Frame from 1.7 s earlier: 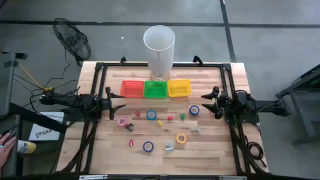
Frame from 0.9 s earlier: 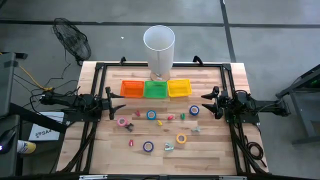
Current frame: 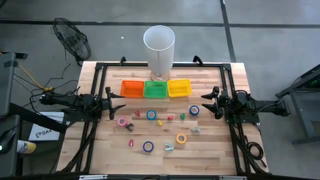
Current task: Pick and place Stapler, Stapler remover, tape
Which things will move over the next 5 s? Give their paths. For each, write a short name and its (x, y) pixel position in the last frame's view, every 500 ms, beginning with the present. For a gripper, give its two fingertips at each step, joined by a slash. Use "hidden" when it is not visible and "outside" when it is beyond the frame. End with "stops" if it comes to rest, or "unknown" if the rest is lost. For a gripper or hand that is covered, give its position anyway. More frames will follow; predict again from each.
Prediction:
robot's right gripper: (202, 104)/(201, 97) (202, 104)/(201, 97) (202, 104)/(201, 97) (201, 102)/(201, 97) (200, 96)/(202, 92) (200, 95)/(204, 91) (197, 98)/(203, 94) (197, 106)/(202, 101) (196, 108)/(201, 103) (195, 108)/(199, 103) (195, 109)/(198, 104)

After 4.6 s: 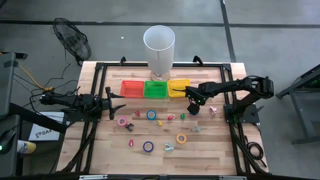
dark blue tape roll: (194, 111) hidden hidden hidden hidden hidden hidden (185, 92) hidden hidden (183, 87)
robot's right gripper: (195, 108)/(199, 103) (194, 109)/(197, 105) (194, 109)/(197, 104) (195, 109)/(198, 105) (196, 111)/(199, 107) (198, 110)/(198, 109) (189, 100)/(189, 100) (187, 83)/(188, 82) (187, 84)/(188, 83) (186, 86)/(187, 85) (185, 87)/(187, 85)

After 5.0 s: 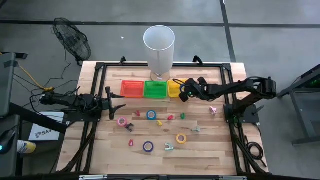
robot's right gripper: (185, 87)/(187, 85) (184, 88)/(188, 85) (181, 94)/(184, 90) (181, 112)/(182, 108) (184, 127)/(183, 123) (183, 136)/(182, 129) (184, 144)/(182, 136) (184, 145)/(182, 138) (183, 147)/(181, 140) (184, 146)/(182, 141) (184, 143)/(184, 142)

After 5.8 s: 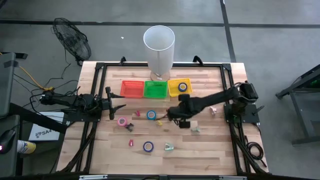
robot's right gripper: (182, 110)/(182, 109) (184, 93)/(184, 92) (182, 88)/(182, 87) (181, 88)/(181, 87) (181, 89)/(182, 88) (182, 89)/(183, 88) (181, 89)/(182, 87) (181, 89)/(183, 85) (182, 86)/(184, 81) (179, 89)/(181, 84) (188, 101)/(190, 96)

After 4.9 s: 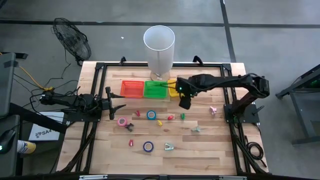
robot's right gripper: (184, 99)/(186, 94) (200, 103)/(204, 97) (211, 107)/(214, 103) (212, 108)/(216, 104) (211, 109)/(215, 104) (215, 113)/(219, 109) (216, 115)/(218, 112) (209, 112)/(211, 110) (186, 108)/(187, 106) (164, 99)/(164, 97) (158, 89)/(160, 87)

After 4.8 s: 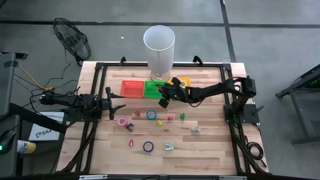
robot's right gripper: (159, 90)/(160, 89) (159, 89)/(160, 87) (159, 90)/(161, 87) (161, 91)/(164, 86) (180, 101)/(182, 96) (190, 116)/(190, 110) (195, 129)/(194, 122) (196, 132)/(195, 125) (196, 131)/(196, 127) (193, 131)/(193, 129) (177, 122)/(177, 120)

